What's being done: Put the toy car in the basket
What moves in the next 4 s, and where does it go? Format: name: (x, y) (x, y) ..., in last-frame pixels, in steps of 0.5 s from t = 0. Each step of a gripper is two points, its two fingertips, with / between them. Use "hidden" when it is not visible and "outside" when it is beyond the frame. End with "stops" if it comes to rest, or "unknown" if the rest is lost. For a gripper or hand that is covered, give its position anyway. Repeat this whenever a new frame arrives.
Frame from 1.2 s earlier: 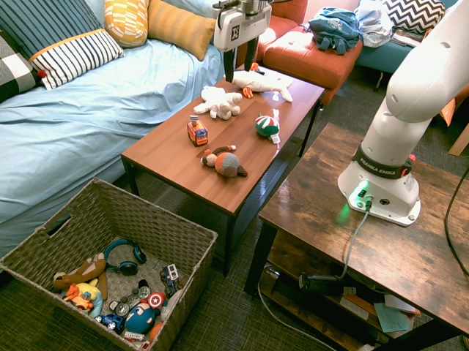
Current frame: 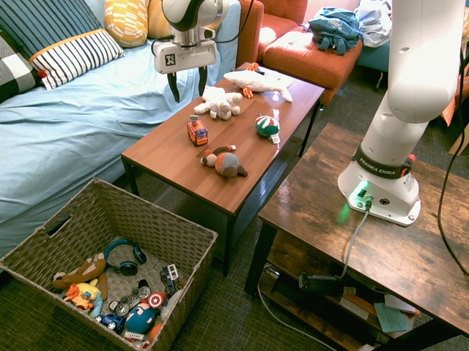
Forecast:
red toy fire truck: (197, 132) (197, 132) (197, 132) (197, 132) (196, 132) (181, 129) (160, 146) (154, 198) (147, 250)
robot gripper: (178, 102)/(201, 96) (183, 120)/(205, 114) (184, 130)/(206, 124) (186, 134)/(206, 127) (189, 134)/(203, 128) (175, 132)/(189, 124) (150, 142)/(165, 133) (136, 176)/(152, 163) (122, 210)/(140, 193)

